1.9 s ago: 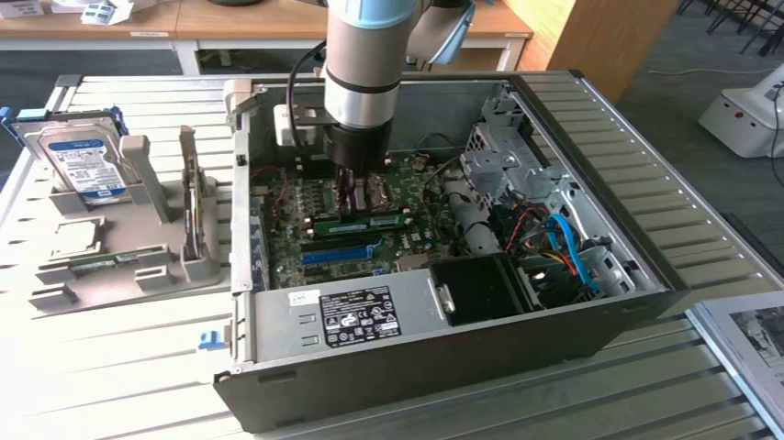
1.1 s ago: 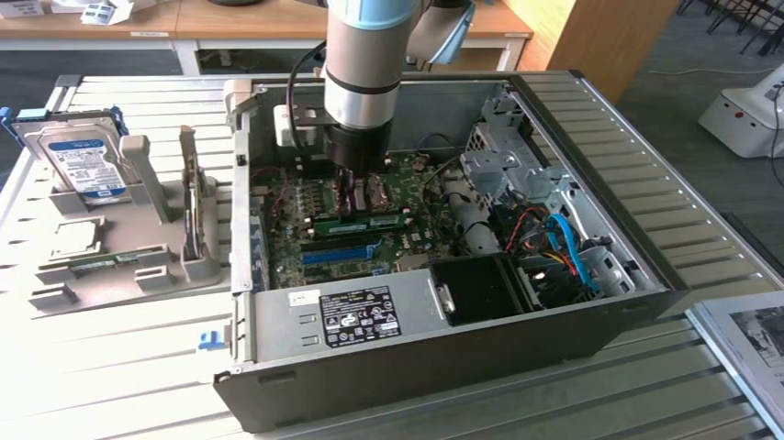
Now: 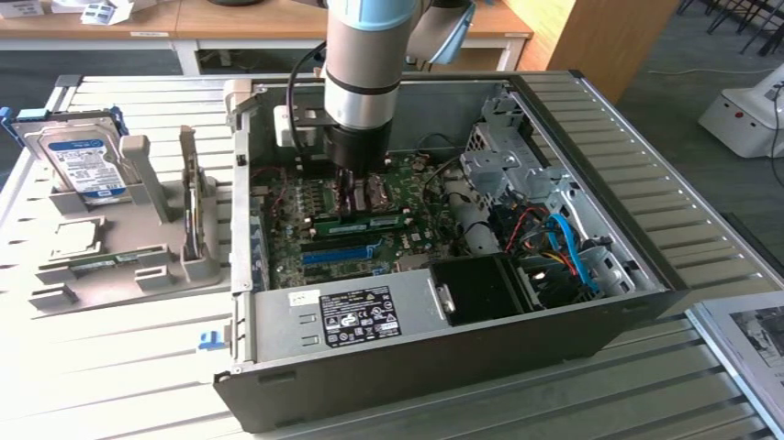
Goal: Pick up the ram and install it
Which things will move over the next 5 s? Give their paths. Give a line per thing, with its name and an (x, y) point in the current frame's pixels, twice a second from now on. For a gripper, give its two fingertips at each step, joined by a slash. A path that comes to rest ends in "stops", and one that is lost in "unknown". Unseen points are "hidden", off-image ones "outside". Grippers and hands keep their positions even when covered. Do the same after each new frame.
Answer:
black robot gripper: (347, 222)/(347, 219) (348, 213)/(348, 209) (349, 208)/(349, 204) (349, 206)/(349, 203) (349, 205)/(349, 201) (349, 203)/(349, 200) (349, 202)/(349, 198) (349, 200)/(349, 197) stops

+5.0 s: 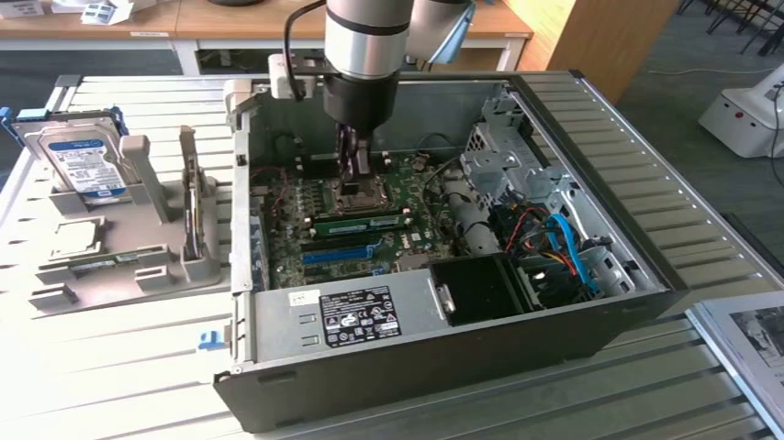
black robot gripper: (349, 194)/(349, 191) (349, 191)/(349, 187) (350, 187)/(350, 183) (350, 184)/(350, 180) (350, 180)/(350, 176) (350, 176)/(350, 173) (350, 173)/(350, 169) (350, 169)/(350, 165) (352, 166)/(352, 162) (358, 166)/(358, 162) (364, 165)/(364, 162)

